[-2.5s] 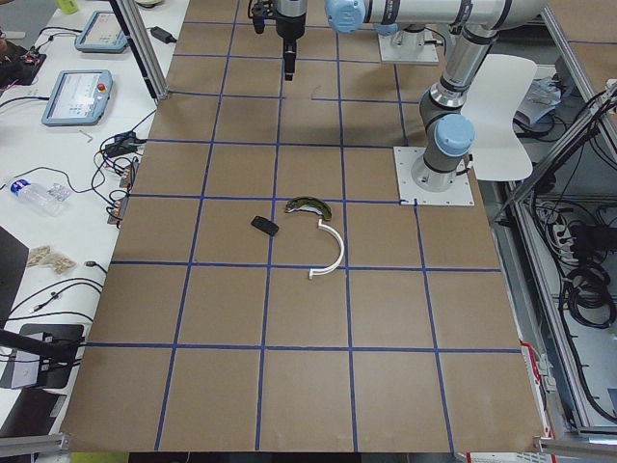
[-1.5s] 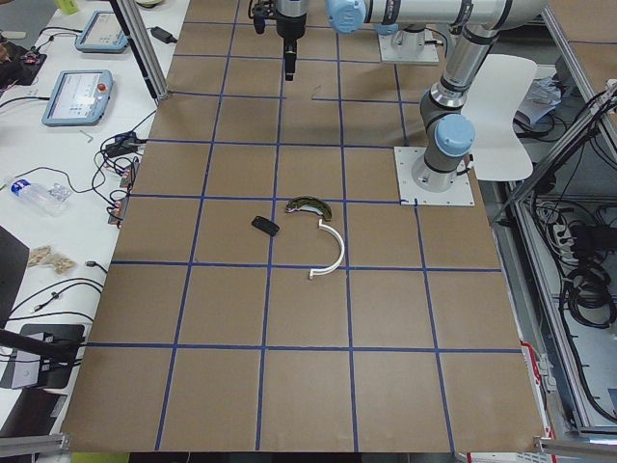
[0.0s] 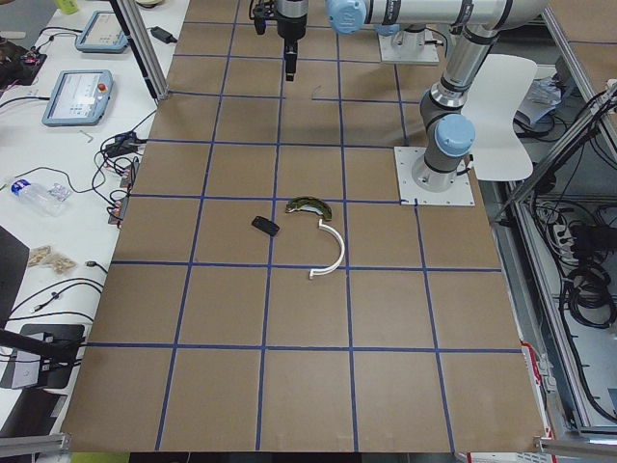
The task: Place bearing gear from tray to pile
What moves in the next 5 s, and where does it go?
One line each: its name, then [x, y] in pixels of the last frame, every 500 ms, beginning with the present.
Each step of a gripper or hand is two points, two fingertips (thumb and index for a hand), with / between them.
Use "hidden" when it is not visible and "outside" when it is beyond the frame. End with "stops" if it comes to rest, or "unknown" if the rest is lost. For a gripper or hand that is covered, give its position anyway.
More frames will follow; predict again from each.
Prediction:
person's hand: outside outside outside outside outside outside outside outside [14, 10]/[21, 14] [22, 26]/[27, 31] [24, 41]/[27, 48]
robot's left gripper: [290, 81]/[290, 61] [290, 82]/[290, 61] [290, 81]/[290, 61] [290, 81]/[290, 61] [290, 82]/[290, 62] [290, 82]/[290, 62] [290, 82]/[290, 62] [291, 76]/[291, 56] [281, 73]/[283, 55] [284, 94]/[286, 78] [284, 105]/[286, 90]
robot's right gripper: outside outside outside [287, 28]/[286, 26] [283, 66]/[283, 64] [286, 87]/[286, 84] [283, 84]/[284, 74] [276, 37]/[276, 27] outside outside outside

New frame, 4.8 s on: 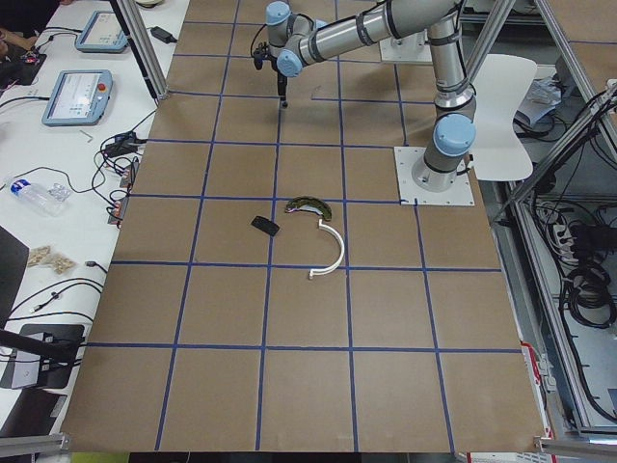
small black bearing gear: [284, 103] [284, 103] [284, 103] [279, 111] [269, 125] [264, 161] [263, 206] [261, 241] [263, 244] [265, 247] [266, 248]
person's hand: [30, 40]/[33, 45] [14, 44]/[17, 52] [8, 47]/[10, 55] outside outside outside [51, 5]/[59, 8] [59, 7]/[68, 9] [48, 20]/[54, 24] [36, 33]/[40, 38] outside
robot's left gripper: [284, 101]/[285, 86] [285, 108]/[287, 93] [288, 109]/[289, 101] [285, 108]/[286, 104] [274, 116]/[275, 112] [264, 162]/[266, 157] [262, 214]/[264, 209] [263, 244]/[266, 239] [268, 250]/[271, 242] [262, 247]/[273, 224] [256, 212]/[267, 191]
robot's right gripper: outside outside outside outside outside outside outside outside outside [277, 30]/[277, 26] [280, 82]/[280, 78]

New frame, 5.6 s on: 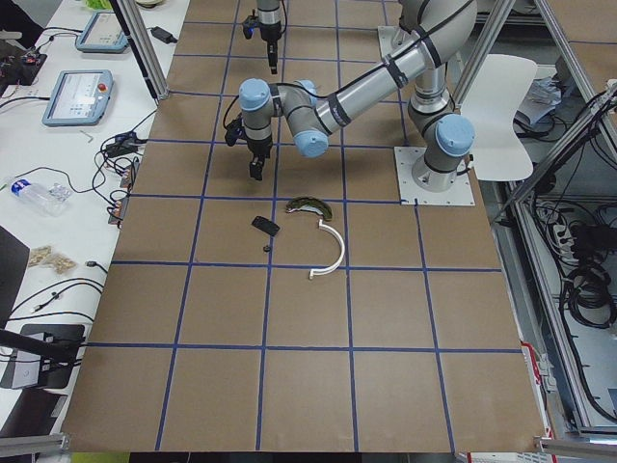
small black bearing gear: hidden [278, 112] [278, 112] [278, 112] [277, 112] [276, 113] [278, 134] [282, 177] [286, 220] [289, 233] [292, 245]
robot's left gripper: [259, 178]/[267, 158] [266, 143]/[270, 125] [276, 120]/[275, 104] [282, 118]/[279, 103] [280, 119]/[278, 108] [279, 116]/[278, 112] [272, 124]/[272, 120] [274, 167]/[275, 162] [289, 221]/[290, 215] [294, 252]/[296, 246] [288, 254]/[292, 240]
robot's right gripper: [275, 73]/[276, 64] [276, 10]/outside outside outside outside outside outside outside stops

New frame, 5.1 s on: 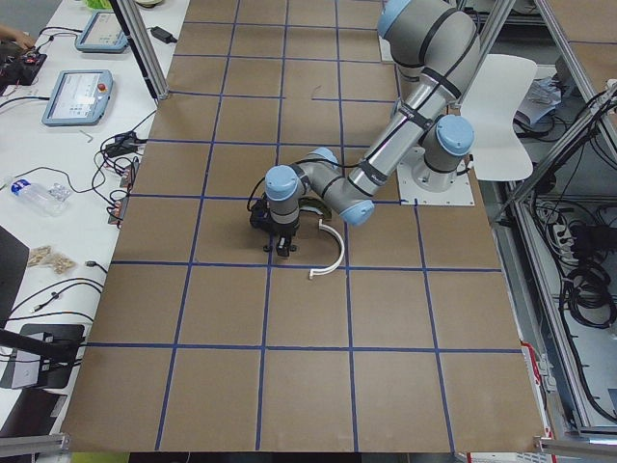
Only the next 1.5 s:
robot's left gripper: [287, 254]/[292, 238] [279, 231]/[287, 208] [274, 146]/[279, 126] [278, 79]/[280, 60]

